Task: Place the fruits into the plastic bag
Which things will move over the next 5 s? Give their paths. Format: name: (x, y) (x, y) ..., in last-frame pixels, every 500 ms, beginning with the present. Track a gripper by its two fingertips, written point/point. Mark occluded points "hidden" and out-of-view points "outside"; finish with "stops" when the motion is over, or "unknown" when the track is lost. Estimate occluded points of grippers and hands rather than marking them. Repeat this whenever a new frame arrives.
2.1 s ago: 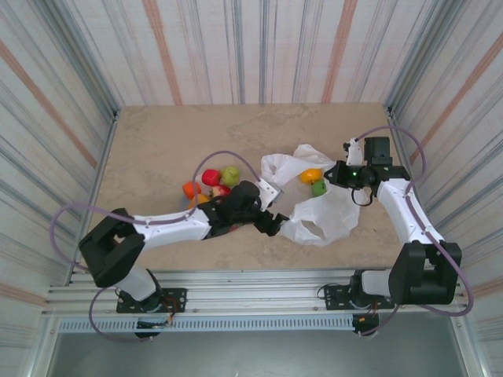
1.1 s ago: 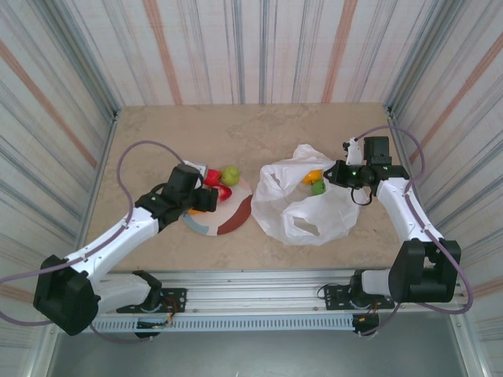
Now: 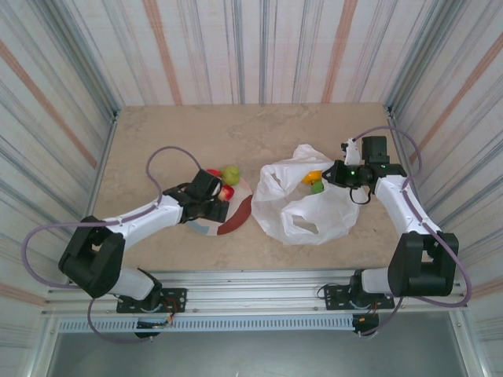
yellow-orange pear: hidden hidden hidden hidden (212, 200) (254, 207) (280, 199) (299, 186) stops
robot's left gripper: (200, 205)/(225, 211) (202, 204)/(227, 213) (203, 206)/(226, 216) (206, 206)/(224, 214) (199, 205)/(217, 211) (250, 207)/(265, 215) (280, 200)/(294, 208) (292, 186)/(308, 191) (291, 181)/(309, 185) (290, 182)/(311, 187) (272, 195)/(292, 203)

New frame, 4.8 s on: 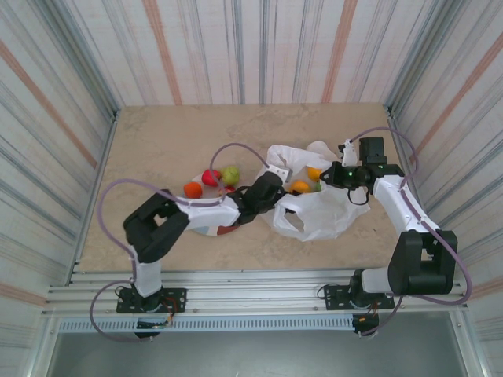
white plastic bag: (314, 194) (310, 195) (310, 194) (312, 193) (312, 188) (306, 192) (301, 194) (297, 195) stops
yellow-orange pear: (298, 188) (296, 192) (297, 191) (301, 190) (302, 196) (293, 202) (288, 203) stops
yellow bell pepper: (314, 173) (312, 173) (312, 172) (313, 171) (306, 176) (304, 178) stops
robot's left gripper: (281, 189)/(302, 196) (256, 203)/(275, 211) (252, 209)/(269, 211) (277, 207)/(277, 207) (282, 188)/(282, 188) (264, 196)/(270, 198) (228, 194)/(248, 203) (178, 188)/(203, 187) (180, 188)/(205, 185) (184, 190)/(206, 187) (188, 189)/(204, 188)
robot's right gripper: (320, 177)/(320, 177) (320, 177)/(320, 177) (320, 177)/(320, 177) (326, 173)/(326, 173) (340, 162)/(340, 162) (324, 168)/(324, 168) (317, 170)/(317, 170) stops

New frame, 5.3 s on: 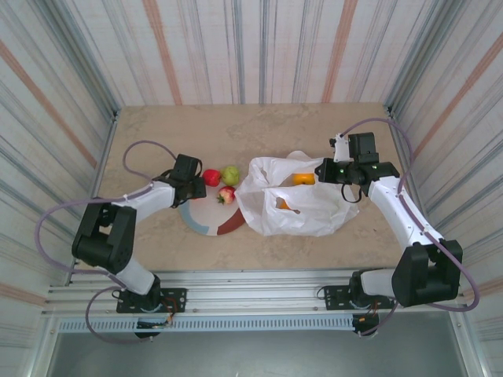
orange tangerine: hidden (222, 184) (245, 191) (268, 198) (282, 203) hidden hidden hidden (285, 209) stops
robot's left gripper: (187, 189)/(202, 187) (219, 182)/(233, 184) (250, 203)/(262, 208) (266, 202)/(278, 207) (287, 203)/(299, 213) (284, 196)/(296, 204) (284, 196)/(300, 207) (268, 199)/(284, 209) (242, 195)/(260, 206) (191, 181)/(215, 180) (190, 185)/(214, 182)

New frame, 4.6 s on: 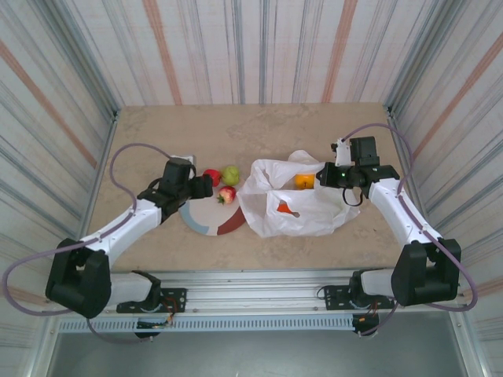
red apple: (211, 177) (211, 177) hidden hidden (208, 176) (202, 156) (244, 189) (262, 195) (279, 201) (301, 221) (305, 224)
robot's left gripper: (188, 183)/(212, 181) (192, 183)/(217, 181) (198, 180)/(219, 177) (203, 179)/(218, 177) (201, 178)/(215, 176) (196, 158)/(210, 156) (236, 186)/(250, 192) (250, 207)/(263, 214) (276, 203)/(288, 211) (295, 210)/(307, 220) (293, 207)/(308, 219)

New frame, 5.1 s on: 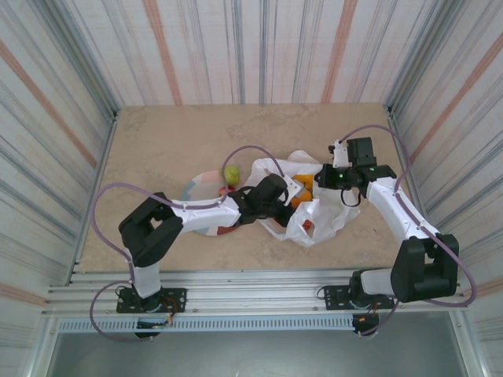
red apple: (305, 224) (303, 222) (301, 221) (300, 220) (300, 220) (300, 220) (300, 221) (298, 223) hidden hidden (294, 223)
red-yellow pomegranate: (226, 195) (226, 195) (226, 195) (226, 195) (226, 195) (228, 194) (228, 191) (230, 186) (259, 208) (273, 202) (282, 179)
robot's left gripper: (291, 205)/(306, 217) (259, 199)/(276, 210) (234, 179)/(254, 188) (197, 180)/(223, 180) (210, 195)/(233, 194) (220, 197)/(238, 197) (223, 196)/(236, 196) (220, 181)/(233, 183) (250, 212)/(261, 222) (266, 200)/(279, 208) (274, 179)/(288, 183)
robot's right gripper: (315, 178)/(315, 178) (316, 179)/(316, 179) (316, 179)/(316, 179) (316, 178)/(316, 179) (316, 178)/(316, 178) (316, 178)/(316, 178) (315, 178)/(316, 179) (314, 170)/(314, 170) (305, 169)/(305, 169) (303, 168)/(304, 168) (309, 175)/(309, 175)

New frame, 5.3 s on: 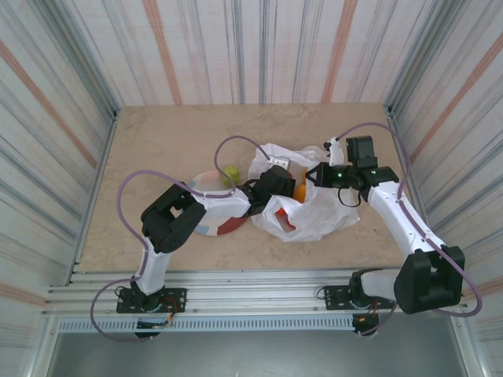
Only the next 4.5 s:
robot's left gripper: (276, 177)/(293, 181) (276, 180)/(296, 186) (258, 188)/(276, 198) (233, 177)/(252, 186) (206, 177)/(230, 179) (217, 180)/(240, 181) (221, 175)/(244, 176) (224, 174)/(242, 175) (217, 178)/(233, 179) (229, 172)/(245, 175)
robot's right gripper: (306, 176)/(307, 176) (308, 174)/(308, 174) (314, 172)/(314, 172) stops

